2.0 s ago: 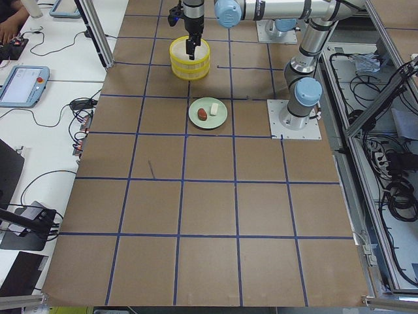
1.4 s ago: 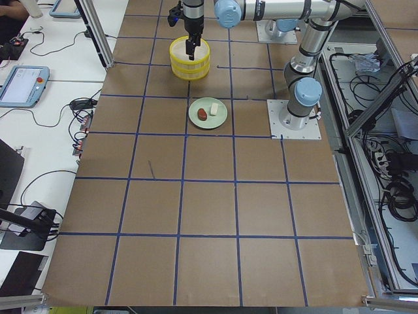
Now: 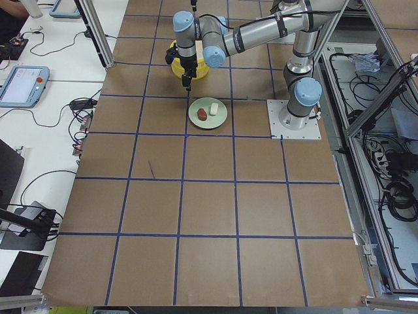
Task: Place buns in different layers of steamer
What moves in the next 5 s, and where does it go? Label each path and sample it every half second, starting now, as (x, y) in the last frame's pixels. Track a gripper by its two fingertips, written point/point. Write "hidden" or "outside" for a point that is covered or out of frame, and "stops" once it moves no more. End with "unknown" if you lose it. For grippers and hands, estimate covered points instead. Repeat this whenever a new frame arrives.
white bun: (214, 109) (214, 109) (214, 109) (214, 109) (214, 108) (214, 108) (206, 91) (197, 72) (188, 53) (187, 60) hidden
yellow steamer layer with white liner: (189, 53) (189, 53) (188, 53) (185, 52) (185, 44) (187, 32) (188, 24) (189, 16) (189, 9) (189, 9) (189, 12)
right gripper: (188, 91)/(191, 83) (200, 105)/(202, 97) (209, 114)/(211, 107) (212, 114)/(213, 107) (213, 113)/(214, 107) (214, 112)/(214, 107) (206, 94)/(206, 89) (197, 73)/(197, 69) (189, 52)/(188, 49) (187, 55)/(187, 50) (187, 67)/(188, 60)
left gripper: (194, 12)/(194, 7) (188, 29)/(188, 23) (184, 41)/(185, 35) (186, 41)/(186, 36) (188, 33)/(188, 30) (189, 21)/(189, 17) outside outside outside outside outside

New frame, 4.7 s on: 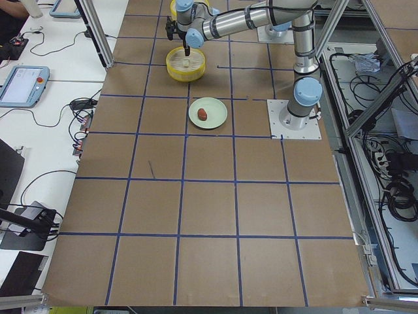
brown bun: (202, 114) (202, 114) (202, 114) (202, 114) (199, 108) (194, 96) (189, 83) (184, 66) (179, 50) stops
yellow steamer layer with white liner: (189, 9) (188, 15) (187, 23) (185, 37) (184, 46) (185, 51) stops
right gripper: (187, 56)/(187, 50) (188, 75)/(189, 68) (190, 94)/(192, 86) (194, 110)/(197, 102) (194, 109)/(197, 102) (191, 97)/(192, 91) (187, 84)/(188, 78) (183, 67)/(184, 62) (179, 51)/(180, 46) stops
left gripper: outside outside (190, 12)/(190, 9) (190, 26)/(190, 23) (189, 35)/(189, 31) (189, 38)/(189, 33) (189, 41)/(189, 35) outside outside outside outside

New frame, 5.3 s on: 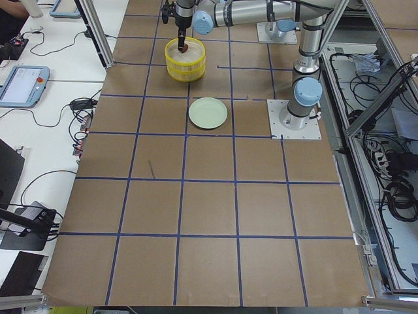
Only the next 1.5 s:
right gripper: (181, 52)/(182, 44) (186, 52)/(188, 45) (192, 53)/(193, 45) (197, 53)/(198, 46)

